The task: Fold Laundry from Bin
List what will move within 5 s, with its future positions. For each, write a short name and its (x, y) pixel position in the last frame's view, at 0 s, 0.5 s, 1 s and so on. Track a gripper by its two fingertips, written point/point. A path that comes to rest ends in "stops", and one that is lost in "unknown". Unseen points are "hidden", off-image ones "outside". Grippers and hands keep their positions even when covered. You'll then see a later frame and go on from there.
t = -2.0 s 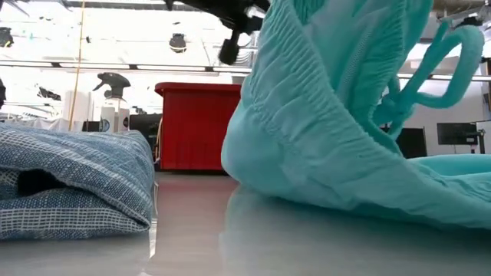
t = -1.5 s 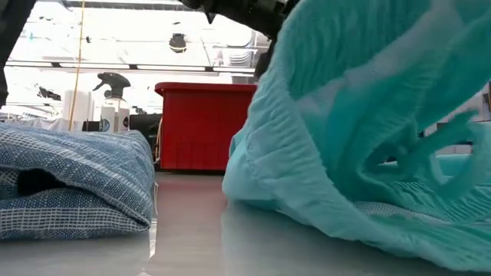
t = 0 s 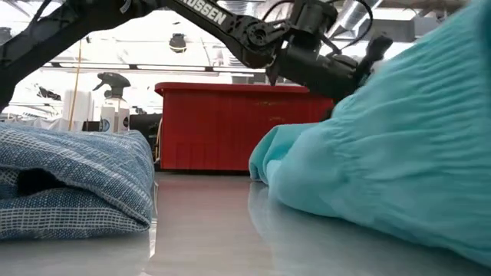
turquoise drawstring shorts: (407, 157) (403, 162) (400, 167) (399, 167) (401, 168) (403, 170) (403, 171) (400, 160) (399, 171) (402, 177) (403, 178)
left gripper: (399, 115)/(391, 123) (404, 109)/(394, 118) (409, 102)/(398, 113) (403, 94)/(393, 103) (407, 82)/(396, 100) (421, 98)/(397, 122) (435, 135)/(392, 154) (356, 161)/(338, 165) (345, 136)/(339, 138) (334, 102)/(328, 104) (275, 83)/(270, 86)

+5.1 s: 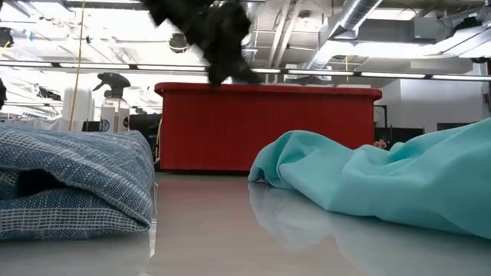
left gripper: (262, 81)/(257, 84) (252, 130)/(249, 134) (263, 145)/(257, 152) (266, 159)/(259, 165) (261, 165)/(255, 169) (262, 159)/(256, 163) (262, 154)/(257, 157) (281, 115)/(278, 124) (315, 63)/(313, 81) (334, 19)/(337, 42) (334, 0)/(340, 21)

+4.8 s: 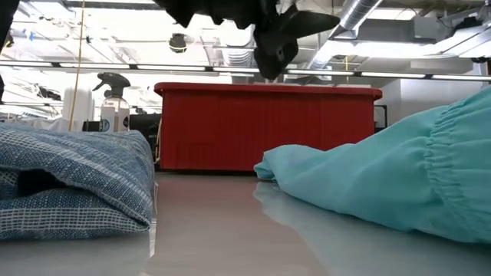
turquoise drawstring shorts: (407, 172) (407, 172) (354, 170) (301, 168) (290, 167) stops
left gripper: (334, 0)/(340, 21) outside outside outside outside outside (272, 73)/(240, 81) (277, 88)/(248, 101) (284, 113)/(261, 134) (263, 117)/(232, 141) (256, 111)/(221, 134)

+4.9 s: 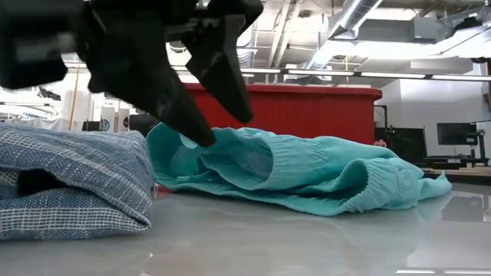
turquoise drawstring shorts: (290, 169) (300, 155) (311, 141) (329, 136) (342, 136) (341, 144) (327, 146) (314, 149) (312, 161) (316, 176) (322, 168)
left gripper: (247, 121)/(209, 146) (291, 72)/(268, 89) (336, 24)/(327, 33) (364, 18)/(356, 26) (391, 11)/(383, 19) (378, 39)/(369, 47) (374, 48)/(366, 56) (374, 55)/(365, 65) (371, 90)/(361, 100) (374, 132)/(365, 142) (340, 88)/(331, 98)
right gripper: outside outside outside outside outside outside outside (440, 193)/(450, 197) outside (437, 146)/(450, 149) (440, 129)/(451, 134)

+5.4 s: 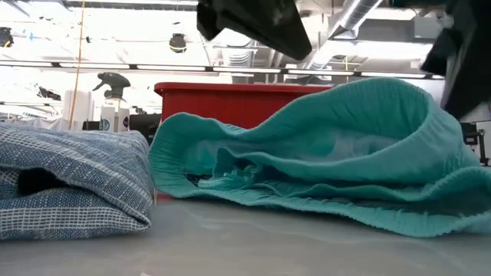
turquoise drawstring shorts: (326, 161) (326, 161) (323, 171) (326, 177) (330, 178) (329, 178) (326, 177) stops
left gripper: (311, 50)/(302, 59) outside outside outside (204, 98)/(190, 110) (215, 112)/(186, 132) (212, 145)/(174, 162) (224, 157)/(179, 171) (219, 158)/(185, 170) (214, 161)/(188, 169) (210, 163)/(189, 169)
right gripper: (443, 115)/(453, 120) outside (415, 179)/(430, 182) (424, 187)/(442, 190) (431, 193)/(466, 211) (428, 193)/(482, 234) (421, 194)/(470, 233) (419, 186)/(465, 223) (415, 160)/(462, 192) (403, 141)/(461, 173) (417, 128)/(474, 158)

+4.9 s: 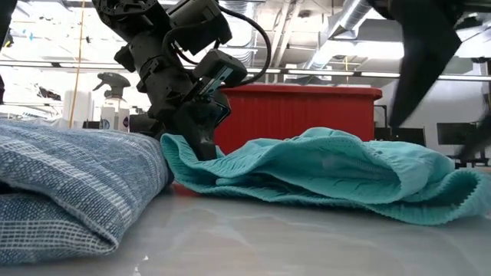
turquoise drawstring shorts: (325, 176) (325, 176) (325, 176) (325, 176) (315, 169) (321, 134) (344, 117) (367, 99) (374, 99) (356, 93) (269, 103)
left gripper: (210, 163)/(189, 169) (210, 163)/(189, 169) (211, 164)/(190, 169) (212, 165)/(191, 170) (203, 156)/(189, 160) (189, 127)/(177, 136) (217, 88)/(208, 96) (245, 49)/(239, 56) (268, 53)/(266, 58) (237, 45)/(234, 51) (180, 37)/(173, 44)
right gripper: (394, 126)/(460, 159) (443, 127)/(489, 153) (422, 135)/(489, 163) (383, 169)/(489, 207) (400, 186)/(424, 201) (394, 88)/(413, 107) outside outside outside outside outside

